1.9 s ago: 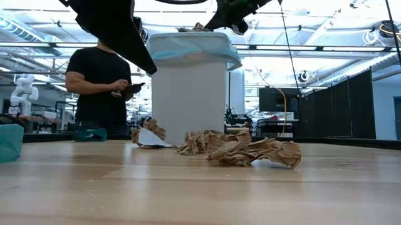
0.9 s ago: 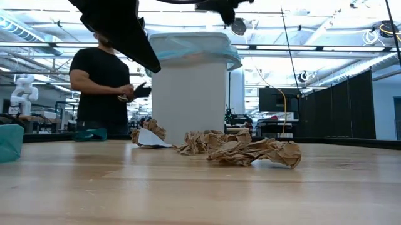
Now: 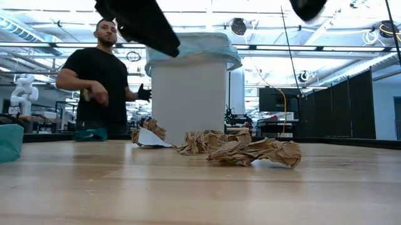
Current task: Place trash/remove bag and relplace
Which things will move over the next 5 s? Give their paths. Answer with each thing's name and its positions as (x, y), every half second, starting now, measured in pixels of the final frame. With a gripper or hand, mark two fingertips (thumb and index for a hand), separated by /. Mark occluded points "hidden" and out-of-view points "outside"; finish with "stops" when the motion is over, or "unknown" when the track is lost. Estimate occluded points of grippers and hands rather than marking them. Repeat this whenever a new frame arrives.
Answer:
small crumpled brown paper: (191, 144) (191, 144) (191, 144) (191, 144) (191, 144) (191, 144) (191, 144) (192, 144) (197, 142) (203, 119) (216, 26)
hand on the left: (104, 94)/(107, 104) (123, 74)/(123, 79) (115, 83)/(116, 88) (118, 85)/(119, 89) (118, 82)/(119, 87) (112, 87)/(116, 92) (104, 84)/(108, 91) (90, 59)/(93, 65) (99, 79)/(106, 84) (107, 73)/(109, 78) (108, 59)/(113, 67)
hand on the right: (142, 84)/(152, 91) (126, 86)/(125, 92) (126, 84)/(133, 89) (124, 83)/(131, 87) (124, 82)/(130, 85) (127, 86)/(131, 90) (130, 89)/(133, 95) (134, 87)/(138, 92) (137, 90)/(140, 96) (142, 89)/(145, 97) (142, 88)/(145, 94)
robot's left gripper: (176, 55)/(177, 47) (191, 98)/(194, 98) (194, 129)/(198, 132) (196, 128)/(201, 132) (195, 133)/(200, 137) (192, 150)/(198, 156) (195, 148)/(201, 154) (196, 147)/(202, 153) (198, 148)/(200, 150) (213, 122)/(213, 122) (213, 32)/(213, 32)
robot's right gripper: outside (280, 18)/(278, 28) (282, 18)/(279, 27) stops

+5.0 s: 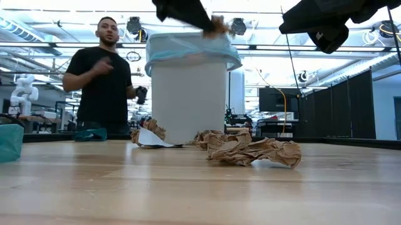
small crumpled brown paper: (216, 26) (209, 7) (203, 17) hidden hidden hidden hidden hidden hidden hidden hidden
hand on the left: (108, 59)/(113, 67) (121, 84)/(121, 90) (113, 78)/(115, 83) (113, 72)/(115, 77) (118, 92)/(119, 98) (119, 101)/(120, 107) (118, 103)/(120, 108) (117, 91)/(118, 98) (119, 88)/(120, 94) (115, 75)/(119, 83) (105, 61)/(111, 67)
hand on the right: (142, 88)/(145, 94) (127, 87)/(122, 95) (129, 87)/(127, 92) (128, 84)/(130, 88) (124, 90)/(122, 96) (124, 96)/(121, 101) (124, 99)/(121, 104) (121, 97)/(121, 106) (123, 89)/(120, 95) (125, 79)/(121, 83) (128, 85)/(125, 92)
robot's left gripper: (213, 32)/(213, 32) (207, 6)/(207, 6) (198, 26)/(198, 26) (191, 40)/(191, 40) (190, 45)/(190, 45) (187, 47)/(188, 47) (186, 48)/(188, 48) (186, 48)/(188, 48) (188, 48)/(190, 47) stops

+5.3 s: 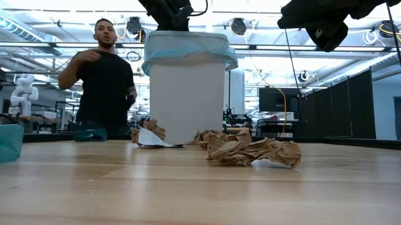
hand on the left: (96, 55)/(101, 56) (108, 72)/(116, 74) (120, 85)/(122, 92) (115, 93)/(118, 100) (114, 98)/(117, 104) (118, 99)/(120, 104) (118, 101)/(120, 107) (116, 104)/(117, 110) (108, 108)/(107, 114) (105, 106)/(104, 113) (107, 108)/(103, 119)
hand on the right: (130, 96)/(128, 105) (132, 91)/(132, 99) (126, 85)/(122, 90) (125, 90)/(121, 95) (124, 95)/(119, 101) (125, 97)/(120, 104) (126, 99)/(121, 105) (123, 105)/(117, 112) (114, 106)/(110, 116) (109, 103)/(105, 112) (109, 102)/(106, 109)
robot's left gripper: (189, 47)/(193, 45) (196, 30)/(201, 28) (208, 7)/(211, 1) outside (202, 26)/(203, 22) (205, 46)/(207, 41) (205, 52)/(207, 49) (226, 102)/(227, 98) (224, 111)/(224, 107) (239, 135)/(241, 136) (240, 133)/(243, 134)
robot's right gripper: (281, 14)/(278, 24) (281, 14)/(278, 24) (281, 15)/(278, 25) (282, 17)/(279, 27) (292, 10)/(288, 20) outside outside outside outside outside outside

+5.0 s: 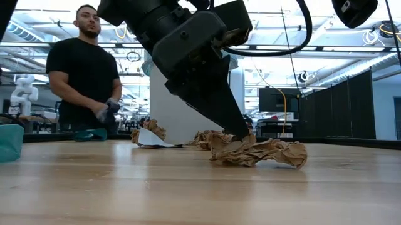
long crumpled brown paper: (258, 151) (255, 151) (254, 150) (247, 124) hidden hidden (194, 14) hidden hidden hidden hidden
hand on the left: (107, 108)/(103, 119) (98, 106)/(96, 118) (94, 97)/(94, 108) (100, 94)/(101, 104) (109, 96)/(109, 106) (110, 69)/(112, 76) (105, 37)/(113, 38) (104, 32)/(114, 30) (109, 35)/(117, 34) (115, 39)/(121, 38) (115, 40)/(123, 36)
hand on the right: (109, 102)/(106, 109) (102, 98)/(97, 107) (98, 94)/(93, 100) (105, 91)/(99, 96) (112, 92)/(105, 97) (117, 83)/(111, 87) (125, 84)/(122, 88) (134, 99)/(132, 106) (132, 101)/(131, 108) (131, 103)/(130, 109) (132, 99)/(133, 106)
robot's left gripper: (240, 133)/(243, 134) (241, 153)/(245, 156) (242, 148)/(248, 152) (241, 137)/(241, 138) outside outside (188, 28)/(188, 28) (186, 47)/(186, 47) (183, 51)/(187, 50) (183, 51)/(189, 50) (185, 49)/(191, 47)

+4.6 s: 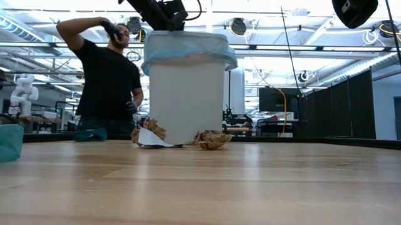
hand on the left: (114, 40)/(120, 39) (115, 40)/(124, 35) (117, 55)/(122, 61) (117, 81)/(122, 88) (106, 80)/(113, 88) (107, 81)/(111, 87) (111, 87)/(114, 93) (109, 87)/(112, 92) (106, 81)/(112, 85) (103, 75)/(111, 77) (100, 75)/(108, 78)
hand on the right: (129, 103)/(128, 110) (133, 98)/(134, 105) (126, 91)/(125, 97) (119, 84)/(113, 87) (114, 83)/(107, 87) (114, 82)/(108, 85) (116, 82)/(109, 84) (115, 83)/(108, 85) (113, 83)/(106, 84) (110, 83)/(103, 83) (109, 82)/(101, 83)
robot's left gripper: (184, 51)/(190, 49) (185, 45)/(192, 43) (190, 36)/(194, 31) outside outside (157, 2)/outside (159, 0)/outside stops
robot's right gripper: outside outside outside/(303, 0) (236, 47)/(238, 54) (222, 118)/(226, 121) (214, 132)/(218, 135) (212, 126)/(212, 126) (211, 121)/(212, 122) (215, 124)/(225, 131) (216, 127)/(226, 134) (208, 132)/(219, 140)

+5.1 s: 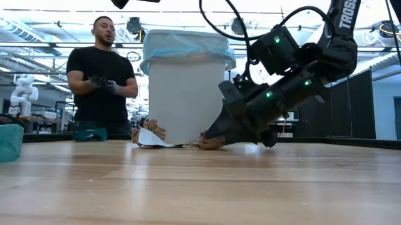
crumpled brown paper ball: (209, 141) (204, 123) (206, 4) hidden hidden hidden hidden hidden hidden hidden hidden
hand on the left: (100, 76)/(107, 80) (96, 68)/(103, 70) (91, 56)/(85, 44) (119, 64)/(118, 62) (138, 68)/(144, 72) (126, 54)/(133, 53) (108, 43)/(115, 45) (94, 48)/(102, 48) (107, 48)/(115, 46) (115, 44)/(124, 37) (98, 46)/(105, 42)
hand on the right: (110, 81)/(101, 83) (105, 77)/(96, 77) (102, 74)/(95, 76) (118, 81)/(116, 85) (132, 92)/(135, 97) (138, 111)/(141, 118) (139, 121)/(142, 128) (145, 119)/(147, 127) outside outside (143, 120)/(144, 128)
robot's left gripper: outside outside (116, 5)/outside (127, 7)/outside (136, 27)/(126, 14) (136, 26)/(127, 12) (143, 30)/(136, 18) (173, 21)/(173, 10) (210, 46)/(212, 38) (222, 75)/(227, 73) (223, 80)/(227, 79)
robot's right gripper: (206, 136)/(216, 143) (206, 126)/(206, 126) (208, 13)/(208, 13) outside (192, 46)/(193, 47) (188, 30)/(194, 37) outside outside outside (303, 8)/(304, 19) (306, 2)/(307, 12)

